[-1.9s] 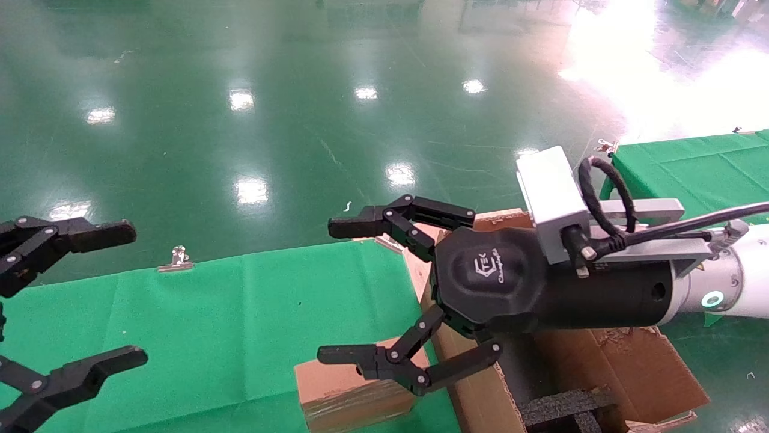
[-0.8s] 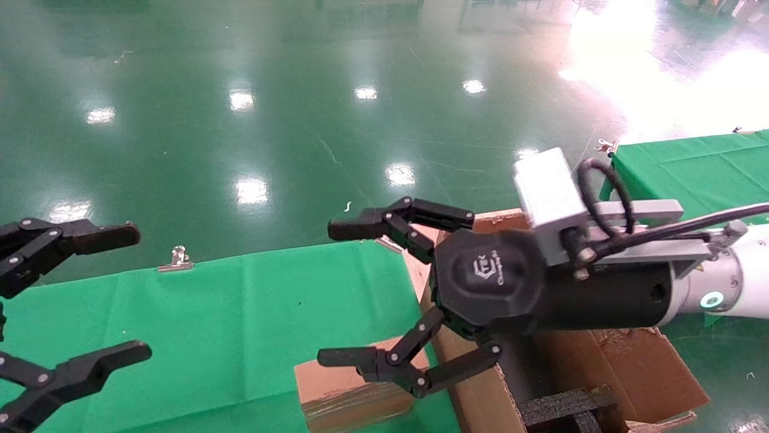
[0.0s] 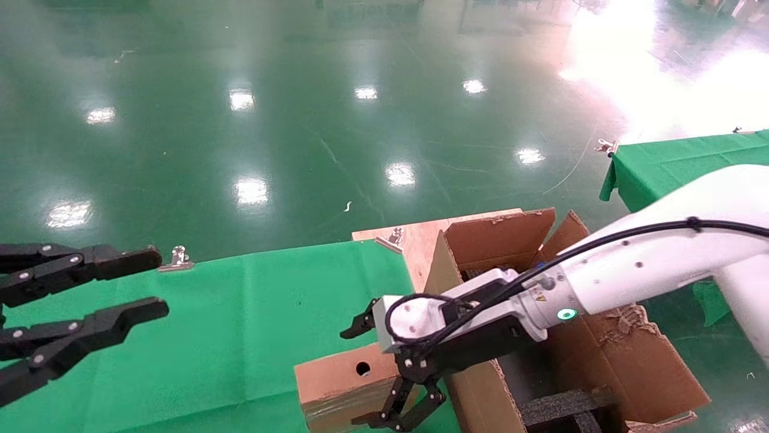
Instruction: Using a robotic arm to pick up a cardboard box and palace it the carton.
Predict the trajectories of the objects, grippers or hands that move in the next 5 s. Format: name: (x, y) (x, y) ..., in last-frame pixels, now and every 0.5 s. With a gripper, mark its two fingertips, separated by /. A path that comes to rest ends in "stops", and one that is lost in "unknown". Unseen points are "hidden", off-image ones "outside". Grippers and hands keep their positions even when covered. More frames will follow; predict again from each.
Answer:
small cardboard box with hole: (361, 386) (361, 386) (361, 386) (352, 376) (343, 365) (372, 327) (424, 269) (484, 232) (574, 273) (589, 275) (602, 282)
robot's left gripper: (41, 368)/(34, 304) (47, 342)/(45, 323) (47, 342)/(45, 323) (43, 364)/(36, 307) (26, 395)/(16, 290) (15, 410)/(5, 284) stops
robot's right gripper: (344, 419)/(334, 350) (368, 411)/(349, 352) (370, 410)/(349, 354) (364, 405)/(349, 361) (353, 392)/(345, 370) (343, 304)/(339, 291) (376, 244)/(371, 232) (478, 232)/(476, 220) (566, 266)/(565, 256) (576, 279)/(575, 269) (581, 275)/(584, 269)

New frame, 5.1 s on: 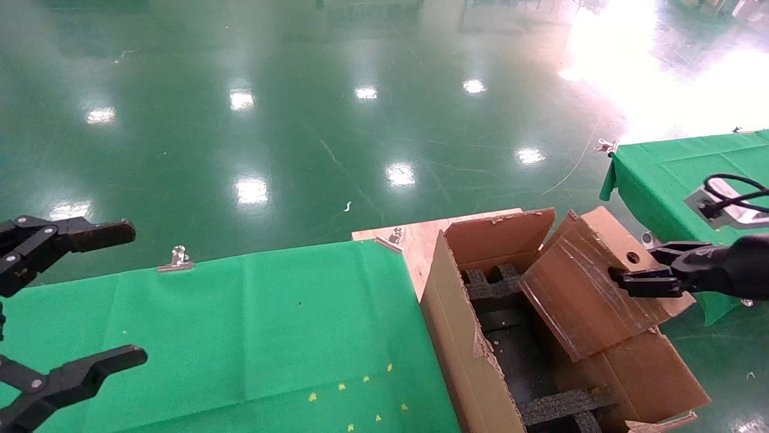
small cardboard box with hole: (604, 284) (601, 281) (620, 308) (609, 313) (594, 321) (584, 327) (575, 333) (571, 336) (568, 338) (555, 346) (555, 346)
robot's right gripper: (585, 275)/(589, 269) (591, 274)/(596, 270) (603, 292)/(609, 289) (597, 298)/(603, 296) (580, 307)/(586, 305) (563, 312)/(569, 310) (552, 324)/(557, 322) (548, 330)/(554, 328) (549, 325)/(562, 320) (541, 286)/(567, 276) (485, 215)/(516, 196)

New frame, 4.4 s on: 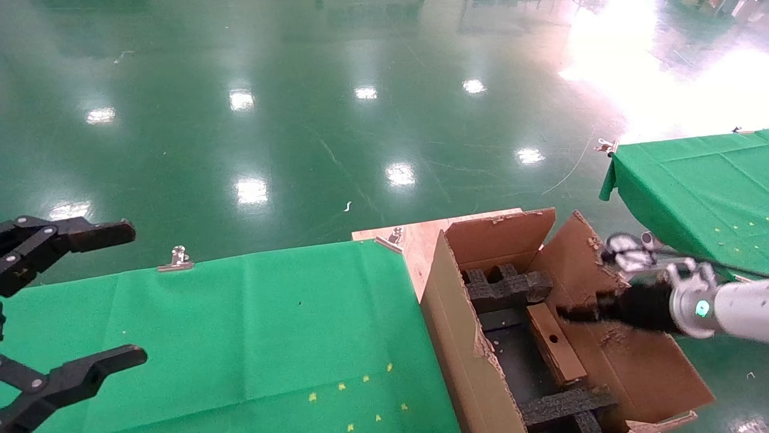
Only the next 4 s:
robot's right gripper: (546, 300)/(569, 290) (496, 224)/(527, 207) (469, 210)/(500, 189) (421, 223)/(449, 195) (366, 245)/(389, 205) (328, 281)/(345, 221) (318, 337)/(324, 246) (322, 359)/(324, 257) (320, 353)/(324, 254)

